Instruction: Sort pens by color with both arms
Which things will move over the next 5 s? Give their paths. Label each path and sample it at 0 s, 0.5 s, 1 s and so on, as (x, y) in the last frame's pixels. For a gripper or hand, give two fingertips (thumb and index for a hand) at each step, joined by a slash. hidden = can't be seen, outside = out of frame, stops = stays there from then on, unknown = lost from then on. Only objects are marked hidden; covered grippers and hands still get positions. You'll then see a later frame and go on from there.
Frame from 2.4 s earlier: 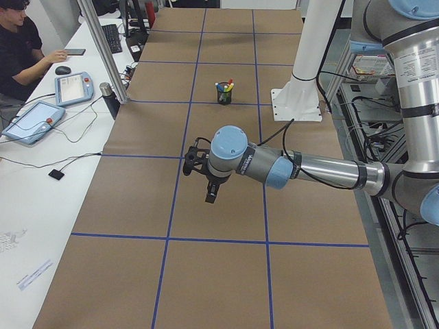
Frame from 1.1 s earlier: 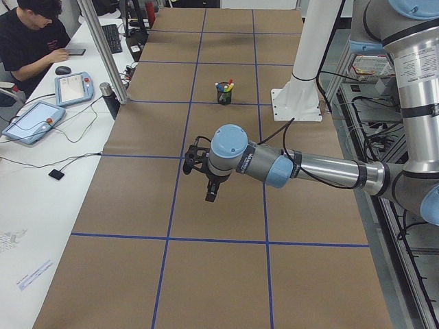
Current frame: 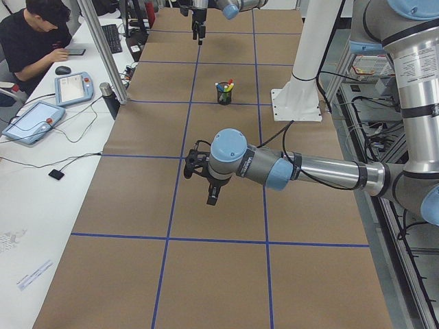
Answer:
robot's right gripper: (200, 46)/(195, 41) (206, 64)/(201, 58) (206, 78)/(202, 71) (210, 83)/(207, 76) (215, 84)/(212, 77) (218, 87)/(215, 80) (219, 88)/(216, 82) (219, 88)/(216, 83) stops

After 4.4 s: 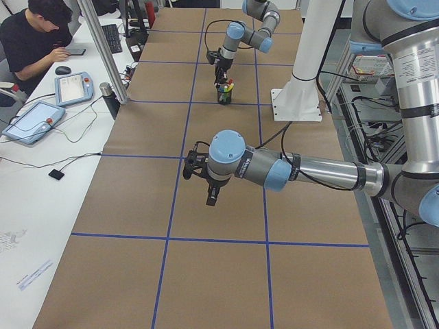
blue pen: (223, 91) (224, 91) (222, 85) (215, 74) (207, 66) (198, 63) (193, 68) (197, 77) (202, 83) (202, 93) (202, 96)
robot's left gripper: (210, 200)/(216, 177) (210, 200)/(216, 177) (209, 198)/(215, 175) (202, 179)/(206, 157) (196, 151)/(199, 131) (203, 112)/(203, 94) (209, 87)/(206, 72) (206, 78)/(202, 65) stops
robot's right gripper: (217, 88)/(216, 85) (217, 88)/(216, 86) (215, 82)/(215, 80) (209, 70)/(208, 69) (199, 58)/(199, 57) (189, 59)/(190, 57) (184, 66)/(184, 65) (189, 76)/(189, 75) (195, 83)/(195, 81) (196, 86)/(196, 82) (185, 74)/(185, 67)

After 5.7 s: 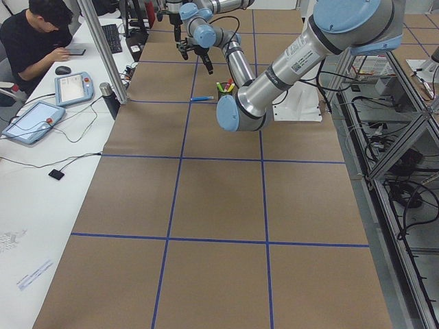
robot's left gripper: (211, 74)/(206, 64) (219, 77)/(213, 69) (228, 82)/(223, 75) (228, 81)/(223, 74) (227, 81)/(223, 74) (229, 82)/(225, 76) (231, 83)/(227, 78) (232, 84)/(229, 80) stops
robot's right gripper: (180, 49)/(180, 43) (182, 48)/(183, 42) (184, 49)/(185, 44) (185, 51)/(186, 45) (185, 52)/(186, 46) (186, 52)/(187, 46) (186, 53)/(187, 47) stops

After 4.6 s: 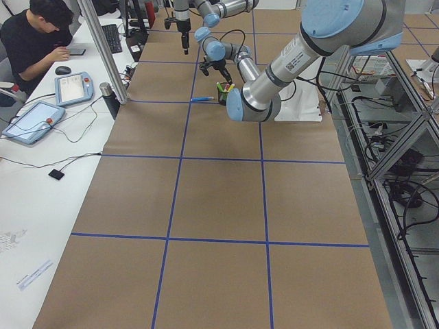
red and white marker: (227, 89) (228, 87) (228, 86) (229, 84) (228, 74) (226, 63) (203, 63) (191, 75) (185, 90) (184, 98) (189, 97)
robot's left gripper: (231, 84)/(230, 82) (231, 84)/(230, 83) (232, 83)/(231, 81) (235, 77)/(233, 75) (239, 63)/(238, 62) (231, 54)/(230, 51) (206, 54)/(205, 52) (186, 70)/(186, 68) (181, 89)/(181, 86) (185, 92)/(185, 90) (189, 91)/(189, 88)

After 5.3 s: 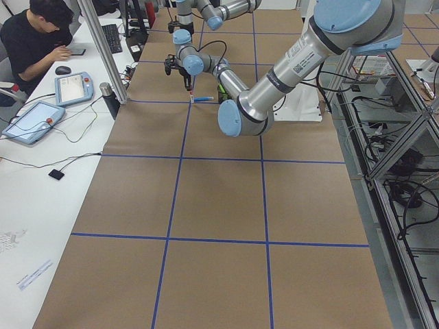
red and white marker: (191, 96) (196, 106) (199, 113) stops
hand on the left: (66, 47)/(71, 51) (70, 48)/(77, 53) (72, 50)/(79, 55) (70, 50)/(75, 55) (70, 49)/(75, 54) (69, 49)/(74, 52) (71, 48)/(78, 53) (73, 48)/(81, 53) (72, 48)/(80, 53) (67, 48)/(74, 53) (63, 49)/(69, 53)
robot's left gripper: (190, 91)/(190, 88) (191, 90)/(191, 86) (193, 90)/(193, 83) (199, 94)/(200, 87) (196, 99)/(198, 92) (194, 100)/(196, 93) stops
robot's right gripper: (191, 58)/(192, 51) (191, 58)/(192, 51) (189, 59)/(191, 52) (191, 66)/(196, 59) (195, 73)/(204, 67) (208, 84)/(218, 79) (218, 82)/(227, 76) (217, 83)/(227, 77) (217, 84)/(226, 79) (217, 87)/(225, 83) (217, 87)/(225, 83)

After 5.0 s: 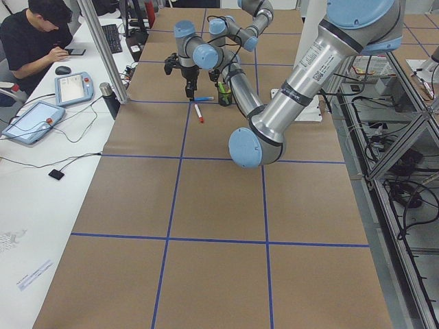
green pen: (224, 92) (224, 92) (224, 92) (224, 92) (224, 91) (222, 88) (219, 82) (215, 76) (208, 77) (199, 82) (189, 88)
hand on the left: (63, 49)/(69, 53) (64, 49)/(70, 52) (64, 49)/(71, 51) (64, 49)/(71, 52) (64, 49)/(71, 52) (64, 49)/(70, 52) (64, 48)/(69, 52) (63, 48)/(68, 53) (65, 48)/(70, 53) (67, 48)/(74, 54) (70, 49)/(78, 54)
robot's left gripper: (193, 101)/(195, 92) (191, 101)/(195, 89) (191, 100)/(195, 87) (192, 99)/(195, 86) (192, 99)/(195, 86) (192, 99)/(195, 87) (192, 100)/(195, 87) (192, 100)/(196, 87) (195, 100)/(199, 87) (199, 100)/(203, 86) (201, 100)/(205, 86)
robot's right gripper: (217, 87)/(225, 83) (217, 87)/(225, 83) (218, 87)/(224, 84) (219, 86)/(223, 84) (220, 86)/(222, 85) (220, 84)/(223, 83) (218, 77)/(220, 76) (212, 67)/(214, 66) (204, 65)/(206, 65) (190, 73)/(192, 73) (182, 77)/(184, 76)

